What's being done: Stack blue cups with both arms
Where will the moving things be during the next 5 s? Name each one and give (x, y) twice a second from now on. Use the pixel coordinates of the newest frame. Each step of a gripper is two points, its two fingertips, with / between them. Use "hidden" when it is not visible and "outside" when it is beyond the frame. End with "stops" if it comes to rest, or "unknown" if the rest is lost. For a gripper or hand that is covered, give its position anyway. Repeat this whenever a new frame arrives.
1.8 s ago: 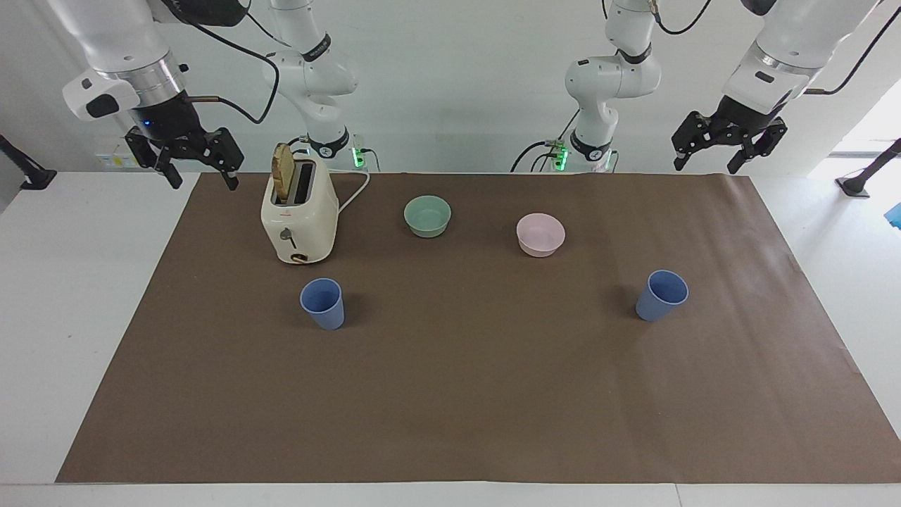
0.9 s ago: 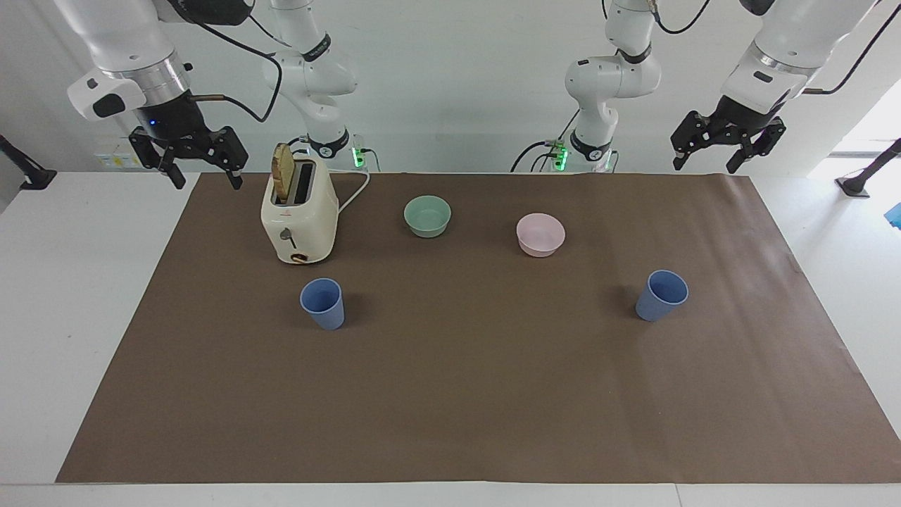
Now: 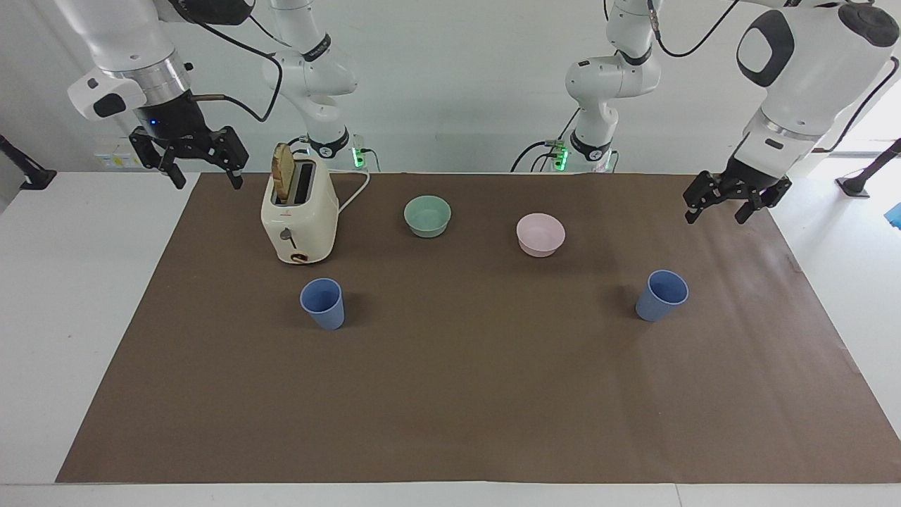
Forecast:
blue plastic cup: (662, 296) (662, 296) (662, 296) (662, 296) (664, 293) (630, 273) (559, 271) (519, 287) (484, 300) stops
robot's left gripper: (699, 232)/(744, 230) (702, 277)/(740, 270) (674, 289)/(707, 279) (669, 290)/(686, 285) (682, 289)/(684, 288) (656, 263)/(657, 263) (564, 264)/(566, 264) (508, 287)/(510, 287) (500, 295)/(501, 294) (500, 300)/(517, 295) (534, 288)/(574, 278)

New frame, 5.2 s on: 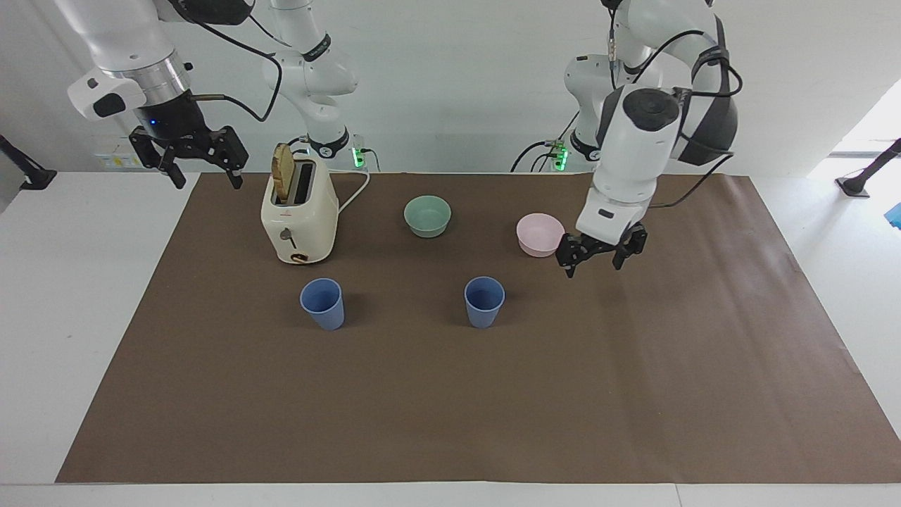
blue plastic cup: (322, 303) (322, 303) (322, 303) (322, 303) (322, 303) (322, 303) (321, 305) (340, 303) (389, 285) (438, 271) (460, 267)
robot's left gripper: (582, 272)/(626, 265) (639, 239)/(686, 235) (672, 204)/(719, 201) (669, 189)/(717, 187) (681, 168)/(729, 167) stops
robot's right gripper: (185, 186)/(238, 186) (216, 219)/(267, 217) (243, 253)/(289, 250) (254, 285)/(298, 282) (268, 302)/(310, 298) (277, 303)/(315, 300) (296, 304)/(301, 304) (309, 303)/(312, 303) (368, 275)/(371, 275) (421, 263)/(424, 263) (444, 258)/(447, 258)

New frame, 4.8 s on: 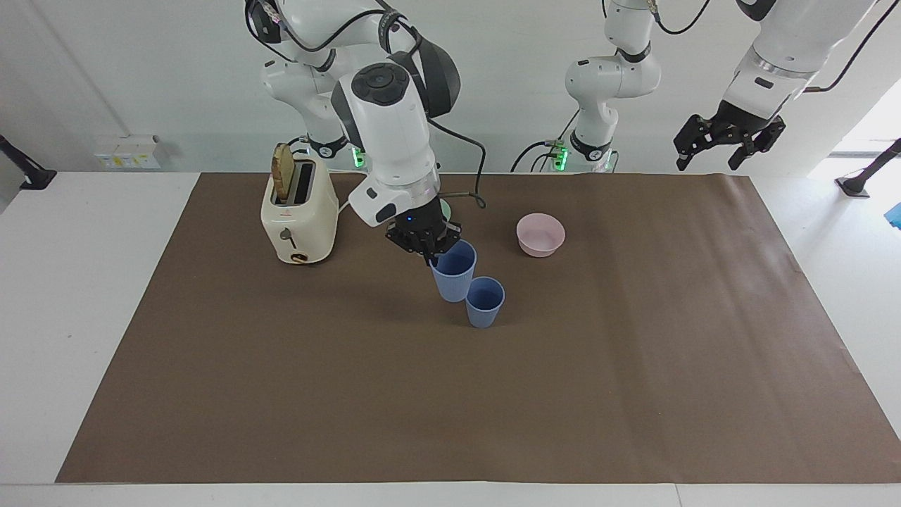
blue plastic cup: (452, 269) (468, 265) (481, 275) (486, 280) (487, 285) (485, 293) stops
robot's right gripper: (430, 262)/(432, 262) (452, 258)/(455, 258) (464, 270)/(467, 270) (465, 275)/(467, 275) (465, 286)/(467, 286) (461, 287)/(471, 287) (447, 285)/(481, 287) (411, 288)/(456, 289) (346, 271)/(395, 270) (301, 246)/(353, 245) (224, 209)/(279, 210)

